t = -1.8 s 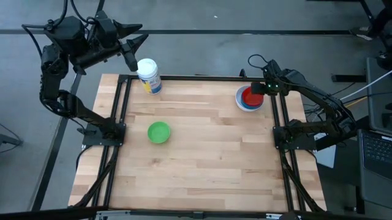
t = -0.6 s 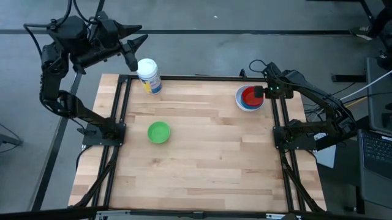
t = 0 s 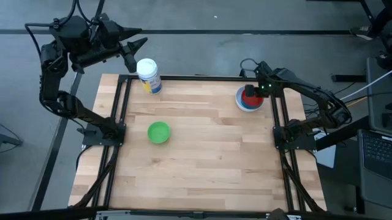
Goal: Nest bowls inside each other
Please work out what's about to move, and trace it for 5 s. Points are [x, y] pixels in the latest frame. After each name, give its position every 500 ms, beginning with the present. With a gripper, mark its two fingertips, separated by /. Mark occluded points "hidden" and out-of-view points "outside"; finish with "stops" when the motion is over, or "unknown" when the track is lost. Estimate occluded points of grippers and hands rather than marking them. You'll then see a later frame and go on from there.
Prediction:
green bowl: [159, 132] [159, 132] [159, 132] [159, 132] [159, 132] [159, 132] [166, 128] [184, 116] [192, 111] [194, 110] [195, 109]
robot's left gripper: [142, 30]/[147, 38] [151, 59]/[155, 66] [165, 114]/[167, 119] [164, 140]/[167, 144] [162, 137]/[165, 142] [164, 137]/[168, 142] [167, 141]/[169, 144] [181, 133]/[181, 133] [169, 115]/[169, 115] [181, 118]/[181, 118] [180, 117]/[180, 117]
robot's right gripper: [256, 97]/[256, 97] [232, 49]/[233, 48] [248, 44]/[245, 38] [245, 58]/[241, 52] [245, 62]/[240, 56] [245, 63]/[240, 56] [244, 61]/[240, 56] [232, 76]/[231, 73] [225, 90]/[220, 87] [218, 95]/[212, 93] [220, 99]/[212, 96]

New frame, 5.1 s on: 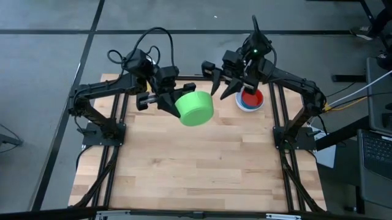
green bowl: [195, 108] [195, 106] [195, 105] [195, 106] [195, 96] [195, 88] [219, 79] [243, 82] [251, 91] [253, 94] [253, 93]
robot's left gripper: [180, 117]/[180, 117] [181, 116]/[181, 116] [181, 113]/[181, 113] [179, 116]/[179, 116] [185, 100]/[178, 102] [175, 53]/[168, 59] [174, 57]/[173, 61] [176, 59]/[176, 63] stops
robot's right gripper: [221, 100]/[212, 96] [214, 101]/[206, 97] [218, 105]/[211, 102] [211, 111]/[210, 111] [213, 102]/[212, 101] [218, 100]/[218, 100] [205, 83]/[205, 83] [236, 91]/[236, 91] [241, 92]/[241, 92] [242, 102]/[242, 102] [245, 97]/[245, 97]

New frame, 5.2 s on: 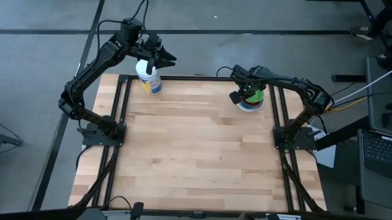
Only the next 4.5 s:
robot's left gripper: [176, 60]/[175, 64] [176, 60]/[175, 64] [176, 60]/[175, 64] [180, 52]/[179, 57] [204, 69]/[203, 76] [211, 82]/[211, 89] [208, 92]/[209, 100] [212, 97]/[211, 103] [177, 75]/[178, 82] [159, 91]/[160, 97]
robot's right gripper: [244, 97]/[244, 97] [241, 98]/[243, 97] [240, 99]/[246, 96] [213, 68]/[215, 66] [216, 75]/[215, 72] [216, 95]/[213, 90] [212, 108]/[210, 103] [224, 115]/[222, 110] [271, 115]/[270, 109] [259, 117]/[258, 112]

